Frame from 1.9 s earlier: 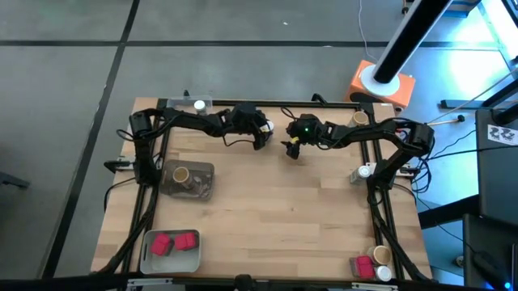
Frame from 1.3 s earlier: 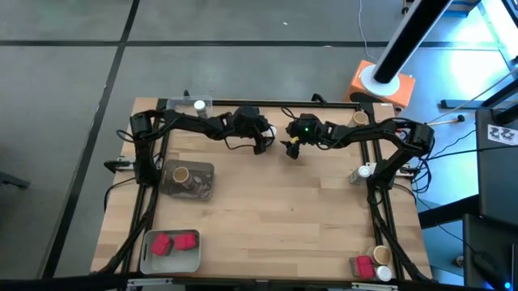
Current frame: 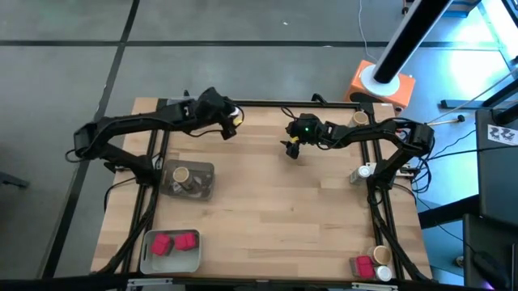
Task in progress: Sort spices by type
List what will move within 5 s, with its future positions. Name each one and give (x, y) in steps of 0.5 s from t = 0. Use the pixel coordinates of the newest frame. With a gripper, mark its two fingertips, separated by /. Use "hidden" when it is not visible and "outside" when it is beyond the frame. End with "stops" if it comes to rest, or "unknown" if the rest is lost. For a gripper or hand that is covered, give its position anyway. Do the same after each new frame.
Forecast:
white-capped spice jar: (235, 116) (204, 110) (201, 112) (200, 113) (202, 116) stops
robot's left gripper: (231, 103)/(236, 113) (201, 100)/(208, 107) (198, 103)/(205, 110) (198, 106)/(205, 112) (201, 111)/(208, 117) (202, 111)/(209, 118) (198, 106)/(208, 114) (228, 124)/(231, 137) (240, 140)/(242, 153) (244, 143)/(245, 157) (245, 143)/(246, 157)
robot's right gripper: (281, 141)/(286, 129) (279, 139)/(285, 127) (279, 139)/(285, 127) (279, 139)/(285, 127) (279, 139)/(285, 127) (279, 139)/(285, 127) (279, 139)/(285, 127) (280, 139)/(285, 127) (310, 146)/(315, 132) (339, 160)/(346, 146) (353, 170)/(362, 157)

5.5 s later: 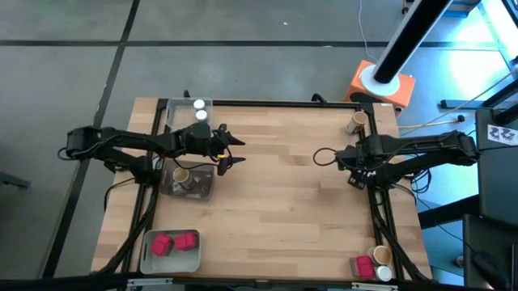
white-capped spice jar: hidden hidden hidden (321, 171) (305, 169) (288, 167) (282, 168) (278, 168) (276, 169) stops
robot's left gripper: (245, 145)/(246, 159) (245, 145)/(246, 158) (246, 144)/(246, 158) (246, 144)/(246, 158) (251, 148)/(251, 162) (272, 164)/(271, 171) (275, 170)/(275, 171) (273, 170)/(273, 171) (260, 171)/(260, 172) (263, 167)/(263, 171) (266, 157)/(267, 172)
robot's right gripper: (360, 175)/(368, 162) (360, 178)/(367, 164) (363, 179)/(367, 166) (347, 176)/(350, 166) (313, 168)/(315, 158) (296, 169)/(298, 158) (289, 169)/(291, 158) (276, 172)/(278, 161) (269, 171)/(272, 159) (281, 172)/(284, 154) (299, 172)/(305, 156)

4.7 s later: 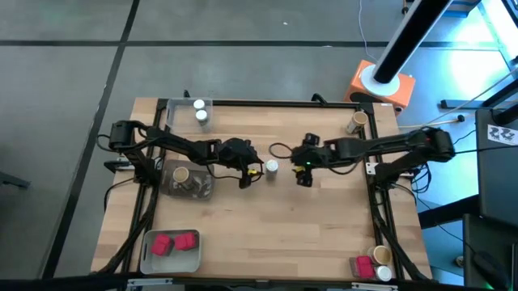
white-capped spice jar: (272, 169) (272, 169) (272, 169) (270, 162) (259, 148) (234, 127) (212, 114) (196, 103) (190, 104) hidden hidden
robot's left gripper: (264, 163)/(264, 173) (271, 155)/(272, 170) (274, 158)/(274, 172) (275, 161)/(275, 170) (262, 141)/(264, 151) (233, 120)/(238, 129) (204, 100)/(212, 107) (185, 93)/(195, 98) (182, 97)/(191, 100) (182, 99)/(191, 103) (182, 101)/(192, 104)

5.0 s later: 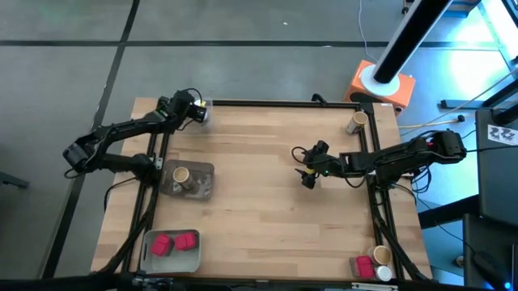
robot's left gripper: (182, 101)/(192, 104) (182, 102)/(192, 105) (182, 103)/(193, 106) (181, 101)/(192, 105) (203, 104)/(212, 111) (227, 129)/(232, 140) (232, 139)/(236, 150) stops
robot's right gripper: (295, 169)/(302, 154) (295, 169)/(302, 154) (295, 169)/(302, 154) (295, 170)/(302, 154) (295, 175)/(300, 159) (298, 159)/(306, 144) (321, 126)/(334, 113) (341, 114)/(357, 104) (350, 120)/(365, 110) (351, 123)/(365, 113) (349, 127)/(362, 117)

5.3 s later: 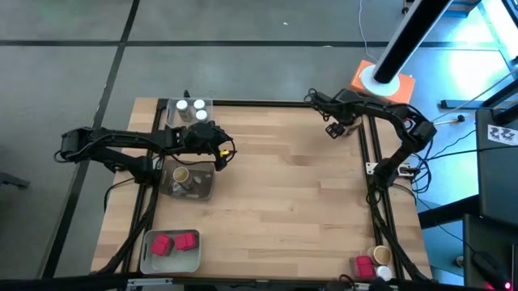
tan-lidded spice jar: (350, 125) (341, 129) (332, 133) (324, 137) (315, 144) (292, 154) (268, 165) (256, 173) stops
robot's left gripper: (233, 140)/(237, 151) (233, 140)/(237, 151) (233, 140)/(236, 151) (233, 140)/(237, 151) (233, 141)/(237, 152) (234, 144)/(237, 155) (234, 152)/(236, 164) (226, 163)/(228, 175) (224, 167)/(225, 179) (224, 167)/(226, 179) (230, 163)/(233, 175)
robot's right gripper: (342, 131)/(355, 120) (321, 135)/(332, 123) (323, 136)/(333, 123) (321, 144)/(331, 132) (319, 145)/(326, 135) (296, 157)/(300, 145) (274, 170)/(275, 157) (261, 178)/(262, 164) (262, 181)/(265, 168) (266, 183)/(269, 166) (285, 185)/(288, 168)

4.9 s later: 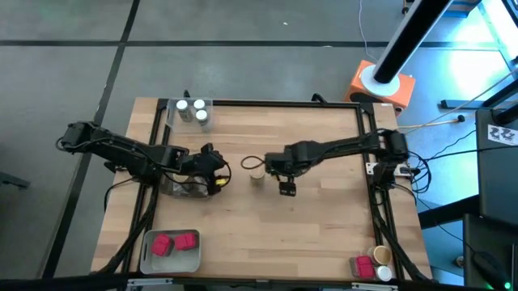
tan-lidded spice jar: (257, 175) (257, 175) (257, 175) (257, 174) (257, 173) (254, 174) (252, 174) (248, 173) (236, 170) (212, 169) (198, 168)
robot's left gripper: (228, 164)/(230, 176) (239, 154)/(241, 166) (248, 157)/(252, 173) (259, 163)/(261, 180) (261, 162)/(263, 178) (259, 159)/(262, 176) (256, 161)/(258, 177) (256, 163)/(258, 176) (235, 160)/(237, 174) (200, 156)/(203, 169) (204, 162)/(207, 174)
robot's right gripper: (283, 184)/(286, 166) (291, 188)/(296, 173) (288, 185)/(293, 170) (287, 185)/(293, 170) (287, 185)/(292, 170) (287, 185)/(292, 170) (285, 185)/(290, 169) stops

